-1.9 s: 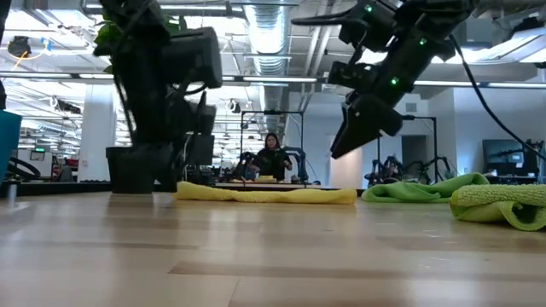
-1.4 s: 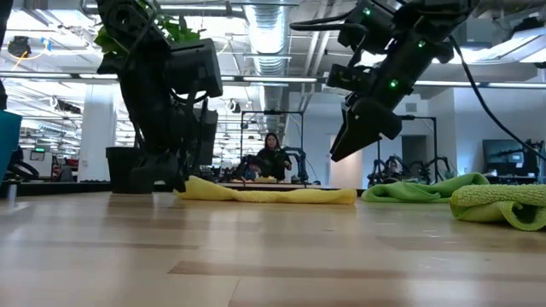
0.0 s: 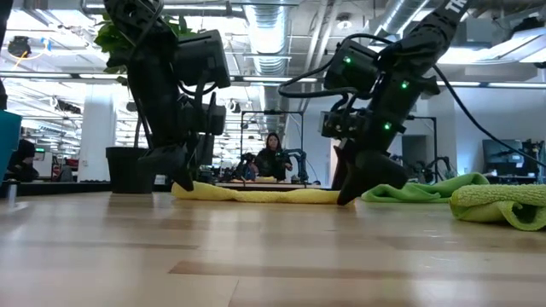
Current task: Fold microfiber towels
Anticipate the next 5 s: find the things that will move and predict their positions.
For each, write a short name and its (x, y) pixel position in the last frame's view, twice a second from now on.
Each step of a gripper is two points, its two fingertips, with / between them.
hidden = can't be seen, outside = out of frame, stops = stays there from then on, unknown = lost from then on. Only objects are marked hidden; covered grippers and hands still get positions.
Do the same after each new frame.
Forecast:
yellow microfiber towel: (263, 194) (254, 193) (256, 182) (236, 182) (216, 181) (200, 181) (197, 183) (195, 187) stops
robot's left gripper: (195, 178)/(191, 188) (179, 161)/(179, 168) (150, 155)/(151, 161) (140, 153)/(143, 159) (122, 152)/(127, 159) (119, 152)/(124, 159) (118, 152)/(123, 159) (114, 151)/(118, 159) (130, 148)/(133, 157) (177, 171)/(174, 179) (184, 182)/(181, 191)
robot's right gripper: (340, 209)/(334, 196) (324, 186)/(323, 185) (281, 150)/(281, 149) (236, 149)/(236, 148) (204, 153)/(204, 153) (187, 145)/(186, 143) (187, 148)/(185, 138) (176, 135)/(178, 119) (232, 101)/(225, 98) (296, 40)/(278, 54) (326, 23)/(305, 41)

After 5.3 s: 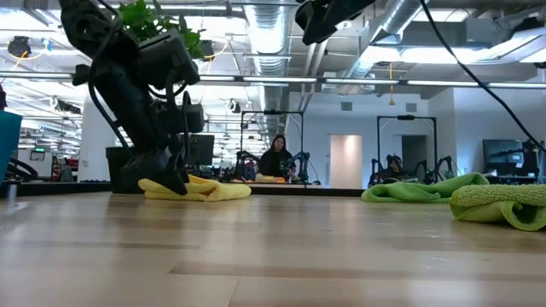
yellow microfiber towel: (195, 188) (196, 189) (193, 188) (132, 179) (69, 157) (23, 129) (7, 101) hidden hidden hidden hidden
robot's left gripper: (188, 182)/(185, 191) (188, 194)/(185, 202) (178, 203)/(178, 203) (132, 174)/(132, 174) (49, 100)/(49, 100) outside outside outside outside outside outside
robot's right gripper: (328, 25)/(307, 42) (330, 23)/(308, 41) (323, 20)/(303, 38) (312, 31)/(294, 46) (305, 0)/(283, 17) outside/(272, 3) outside/(271, 6) outside/(268, 5) outside/(268, 5) outside/(270, 8) (314, 50)/(303, 59)

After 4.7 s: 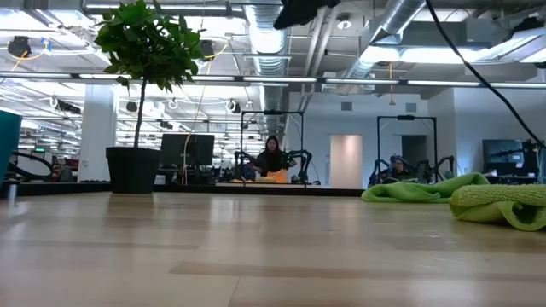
robot's left gripper: outside (106, 81)/(98, 70) (230, 105)/(231, 99) (314, 143)/(316, 139) (343, 137)/(346, 134) (339, 140)/(342, 138) (339, 140)/(342, 137) (337, 142)/(339, 140) (332, 146)/(335, 143) (329, 149)/(332, 147) (329, 149)/(332, 147)
robot's right gripper: (294, 15)/(278, 27) (334, 68)/(326, 76) (391, 66)/(385, 75) (441, 47)/(429, 62) (527, 83)/(519, 99) outside outside outside outside outside outside

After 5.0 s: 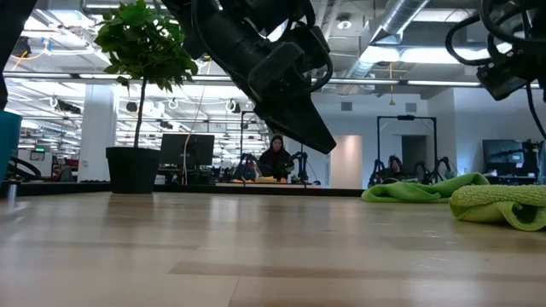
light green microfiber towel: (510, 206) (510, 206) (510, 205) (511, 204) (501, 201) (475, 185) (439, 163) stops
robot's left gripper: (329, 149)/(332, 147) (329, 150)/(331, 147) (328, 151)/(330, 148) (327, 151)/(330, 148) (325, 153)/(327, 150) (343, 135)/(350, 125) (352, 124)/(361, 111) (349, 161)/(360, 146) (367, 177)/(379, 162) (374, 165)/(384, 151) (375, 157)/(376, 157)
robot's right gripper: outside outside outside outside outside (472, 120)/(472, 120) (437, 82)/(437, 82) stops

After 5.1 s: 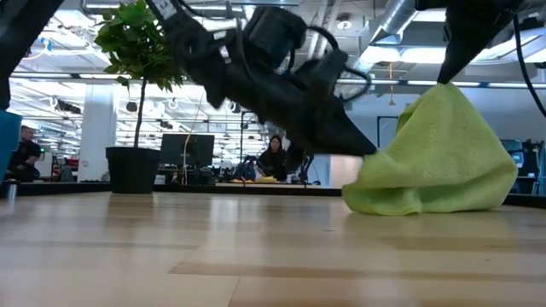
light green microfiber towel: (437, 160) (369, 150) (324, 142) (323, 150) (321, 177) (314, 194) (316, 197) (316, 198) (318, 197) (322, 197) (326, 196)
robot's left gripper: (373, 150)/(373, 150) (308, 95)/(308, 95) (277, 89)/(277, 89) (256, 111)/(256, 111) (232, 153)/(232, 153) (208, 189)/(208, 189) (208, 188)/(207, 187) (197, 191)/(195, 190) stops
robot's right gripper: (441, 82)/(441, 82) (416, 86)/(416, 86) (354, 70)/(354, 70) (366, 80)/(366, 80) (397, 147)/(397, 147) (417, 192)/(416, 192) (424, 187)/(407, 187) (372, 115)/(357, 120) (339, 171)/(329, 174) (357, 198)/(345, 200) (380, 178)/(379, 178)

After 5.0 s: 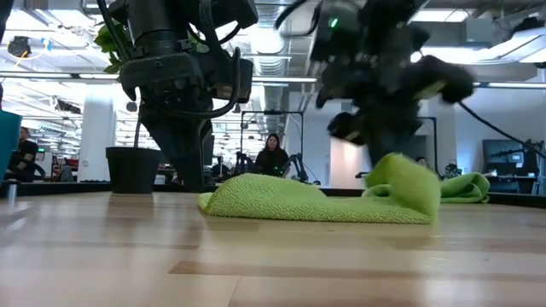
light green microfiber towel: (326, 196) (362, 203) (386, 210) (384, 209) (382, 210) (382, 210) (382, 210) (381, 210) (380, 210) (368, 210) (363, 210)
robot's left gripper: (199, 190)/(197, 189) (201, 189)/(199, 189) (201, 189)/(199, 189) (204, 161)/(202, 155) (256, 137)/(258, 130) (285, 177)/(288, 175) (285, 200)/(285, 201) (287, 208)/(287, 210) (285, 210)/(286, 210) (284, 207)/(283, 211) (267, 197)/(263, 199)
robot's right gripper: (380, 178)/(379, 178) (516, 163)/(514, 164) outside/(543, 221) outside/(518, 204) (495, 104)/(465, 115) (472, 56)/(444, 66) (474, 57)/(446, 66) (472, 61)/(445, 68) (470, 62)/(444, 69) (469, 62)/(443, 69) (462, 65)/(438, 71)

